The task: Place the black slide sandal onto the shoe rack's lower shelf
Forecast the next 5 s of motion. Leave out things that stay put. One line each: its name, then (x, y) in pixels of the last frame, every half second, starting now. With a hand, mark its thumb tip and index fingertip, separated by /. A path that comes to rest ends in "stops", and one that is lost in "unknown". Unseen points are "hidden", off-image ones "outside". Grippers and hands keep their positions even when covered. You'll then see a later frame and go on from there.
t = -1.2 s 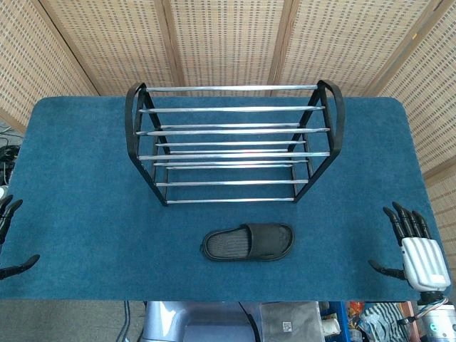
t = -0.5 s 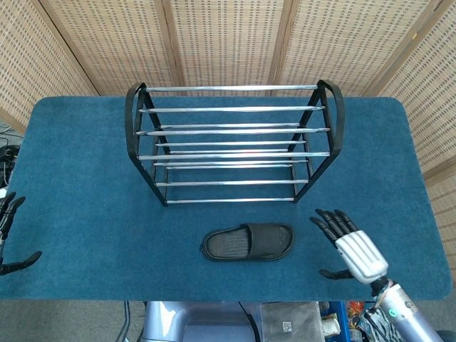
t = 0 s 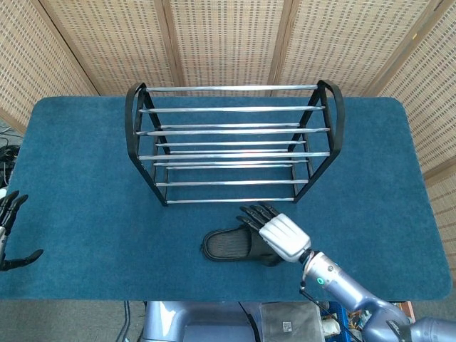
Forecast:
black slide sandal: (248, 242) (248, 242) (248, 242) (248, 242) (248, 242) (249, 243) (242, 241) (232, 239) (235, 223) (238, 208) (241, 197)
right robot hand: (262, 261)/(237, 217) (233, 267)/(206, 225) (228, 271)/(204, 230) (239, 264)/(219, 226) (243, 262)/(223, 225) (245, 261)/(224, 228) (238, 262)/(214, 238) (229, 262)/(200, 249) (232, 249)/(207, 238) (235, 232)/(212, 224) (236, 221)/(214, 213)

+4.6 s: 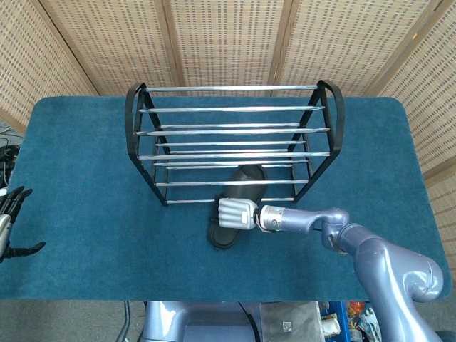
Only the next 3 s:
black slide sandal: (239, 205) (242, 194) (243, 187) (234, 185) stops
right robot hand: (235, 229)/(212, 221) (237, 219)/(214, 211) (238, 214)/(216, 204) (236, 211)/(214, 199) (236, 217)/(213, 199) (245, 226)/(224, 207) (291, 249)/(273, 213)

